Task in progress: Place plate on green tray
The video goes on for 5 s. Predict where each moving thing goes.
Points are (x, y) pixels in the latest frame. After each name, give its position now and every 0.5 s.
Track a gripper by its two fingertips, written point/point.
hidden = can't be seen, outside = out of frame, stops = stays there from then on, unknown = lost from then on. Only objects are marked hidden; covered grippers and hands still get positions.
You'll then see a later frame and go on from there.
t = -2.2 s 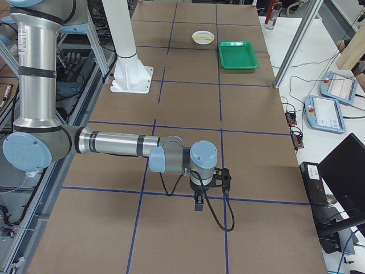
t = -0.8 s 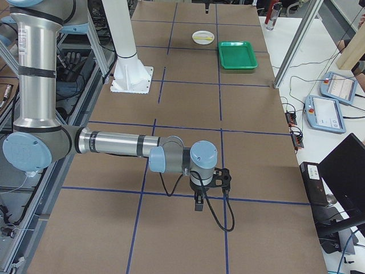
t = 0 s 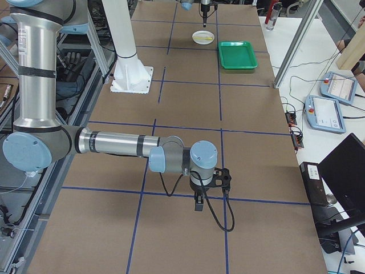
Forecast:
white plate with yellow cutlery: (203, 37) (203, 37) (203, 37) (203, 37) (203, 37) (203, 37) (202, 35) (201, 32) (206, 28) (212, 27) (224, 33)
right gripper: (205, 27)/(205, 25) (204, 32)/(204, 30) (204, 33)/(204, 31) (203, 33)/(203, 31) (203, 33)/(203, 31) (203, 34)/(203, 32) (203, 31)/(203, 29) (203, 26)/(203, 25) (206, 22)/(206, 21) (211, 21)/(211, 20) (220, 28)/(219, 26)

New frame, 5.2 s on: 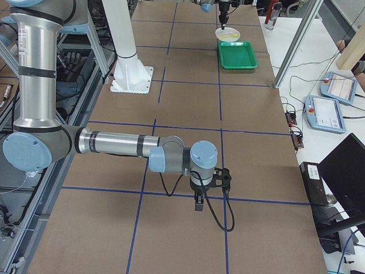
white plate with yellow cutlery: (228, 35) (233, 43) (236, 49) (236, 53) stops
right gripper: (223, 30)/(222, 29) (227, 37)/(227, 36) (231, 43)/(230, 41) (232, 44)/(229, 43) (232, 43)/(227, 42) (231, 38)/(225, 37) (229, 26)/(226, 25) (224, 16)/(223, 15) (218, 10)/(217, 9) outside outside

